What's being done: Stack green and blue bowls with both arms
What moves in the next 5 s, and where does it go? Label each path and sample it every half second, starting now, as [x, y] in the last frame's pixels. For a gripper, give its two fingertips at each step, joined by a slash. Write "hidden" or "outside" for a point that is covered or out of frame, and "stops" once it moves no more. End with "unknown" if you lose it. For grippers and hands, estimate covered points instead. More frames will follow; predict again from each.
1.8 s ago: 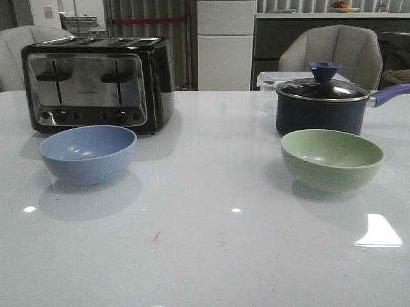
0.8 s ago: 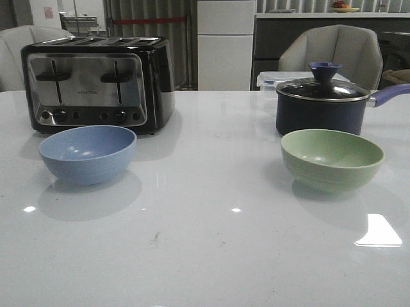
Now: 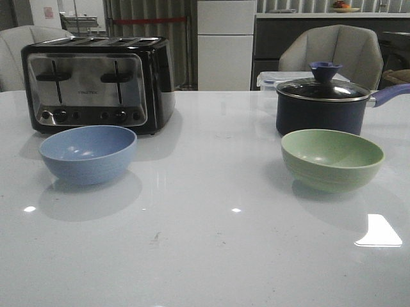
green bowl: [332, 161] [332, 161] [332, 161] [333, 159] [335, 155] [337, 151] [244, 157] [201, 177] [198, 196] stops
robot's right gripper: outside outside outside outside [362, 164]/[399, 168] [370, 160]/[384, 162] [274, 128]/[288, 128] [229, 188]/[242, 186] [218, 155]/[247, 150] [292, 90]/[325, 81] [407, 114]/outside

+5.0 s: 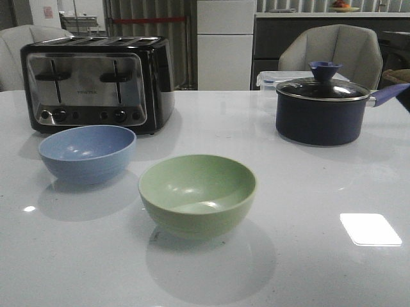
blue bowl: [88, 155] [88, 155] [84, 150] [80, 145] [142, 79] [200, 144] [199, 160] [197, 174] [196, 177] stops
robot's left gripper: outside [1, 124]/[43, 126] [41, 160]/[71, 160] [51, 145]/[60, 145] [107, 74]/[116, 74] [167, 133]/[175, 134] [160, 156]/[183, 161] [115, 57]/[144, 58] outside outside outside
robot's right gripper: [407, 115]/outside [406, 116]/outside [406, 116]/outside [407, 117]/outside [407, 117]/outside [408, 117]/outside [408, 117]/outside [405, 114]/outside outside outside outside

